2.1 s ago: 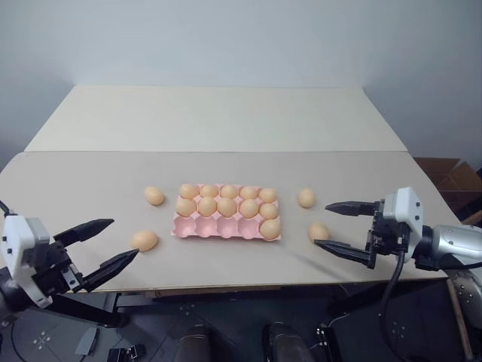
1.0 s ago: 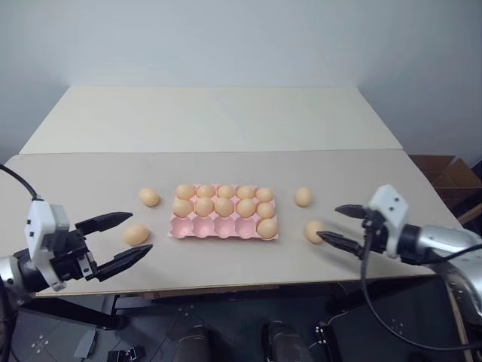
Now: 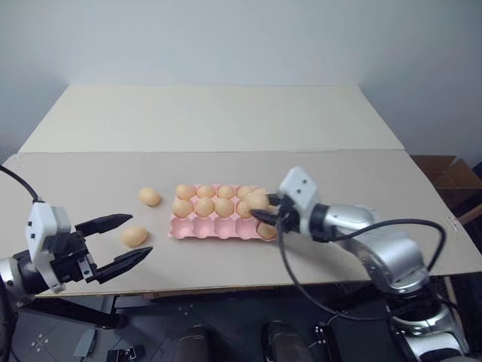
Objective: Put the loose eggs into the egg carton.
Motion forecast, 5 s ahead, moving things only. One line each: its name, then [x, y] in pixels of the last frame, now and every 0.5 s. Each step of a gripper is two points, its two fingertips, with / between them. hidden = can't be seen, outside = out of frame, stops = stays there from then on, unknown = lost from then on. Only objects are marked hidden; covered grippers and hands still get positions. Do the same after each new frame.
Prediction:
beige egg: [257, 201] [248, 223] [247, 229] stops
beige egg: hidden [305, 198] [305, 198] [305, 198] [305, 198] [305, 196] [278, 192] [227, 205] [226, 214] [226, 223] [226, 228]
left gripper: [133, 216]/[153, 247] [129, 217]/[149, 248] [123, 218]/[144, 249] [119, 217]/[140, 248] [118, 218]/[139, 250] [119, 215]/[140, 247] [122, 215]/[142, 247] [122, 215]/[142, 246] [110, 216]/[131, 245] [98, 217]/[120, 245] [103, 232]/[133, 250]
right gripper: [264, 196]/[249, 212] [273, 200]/[255, 221] [303, 192]/[283, 218] [330, 193]/[310, 220] [334, 187]/[313, 207] [311, 186]/[291, 198] [282, 184]/[264, 195] [240, 193]/[224, 213] [268, 195]/[253, 219] [296, 196]/[282, 225] [309, 198]/[296, 231]

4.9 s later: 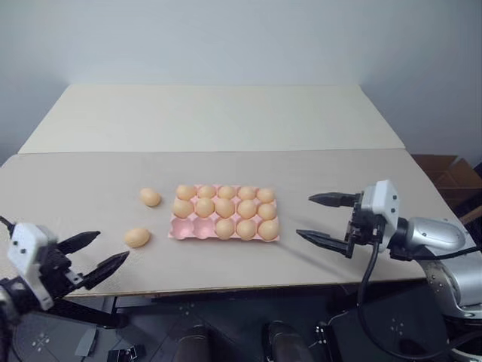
beige egg: [136, 237] [138, 235] [140, 235] [161, 233] [188, 228] [204, 225] stops
beige egg: [151, 197] [151, 197] [151, 197] [151, 197] [151, 197] [151, 197] [151, 197] [151, 197] [154, 196] [157, 205] [160, 217]
left gripper: [100, 232]/[130, 252] [119, 234]/[154, 238] [128, 230]/[157, 232] [139, 220]/[167, 229] [152, 206]/[178, 223] [135, 206]/[161, 229] [105, 229]/[129, 252] [129, 190]/[157, 197] [140, 189]/[170, 189] [152, 196]/[179, 203] [163, 202]/[187, 216]

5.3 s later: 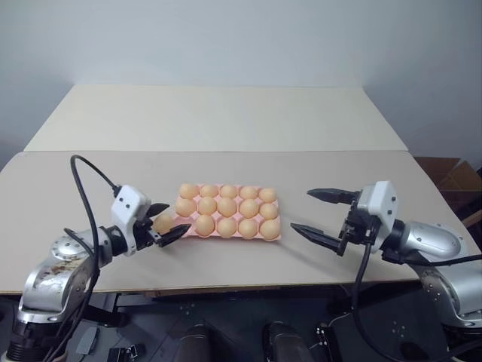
beige egg: [163, 224] [161, 207] [162, 189] [165, 175] [169, 168] [168, 170] [167, 172] [171, 171] [170, 168] [161, 185] [168, 204]
left gripper: [169, 205]/[191, 225] [121, 204]/[149, 221] [94, 204]/[124, 219] [113, 191]/[142, 203] [124, 185]/[153, 196] [144, 171]/[171, 178] [152, 165]/[179, 172] [161, 166]/[188, 172] [162, 164]/[186, 170] [157, 180]/[177, 190] [165, 196]/[183, 212]
right gripper: [307, 192]/[290, 224] [306, 194]/[290, 226] [305, 194]/[289, 227] [305, 190]/[288, 222] [306, 189]/[288, 220] [306, 186]/[288, 216] [307, 185]/[288, 215] [308, 184]/[288, 214] [308, 185]/[288, 216] [308, 189]/[287, 218] [308, 190]/[286, 219]

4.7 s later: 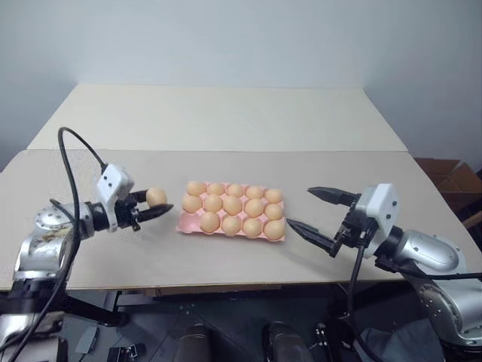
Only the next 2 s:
beige egg: [157, 198] [175, 208] [187, 219] stops
left gripper: [155, 191]/[173, 205] [172, 200]/[190, 216] [164, 209]/[178, 231] [131, 220]/[149, 246] [114, 228]/[134, 258]
right gripper: [307, 190]/[286, 219] [309, 189]/[286, 219] [312, 193]/[292, 223] [318, 199]/[302, 231] [323, 204]/[310, 238]

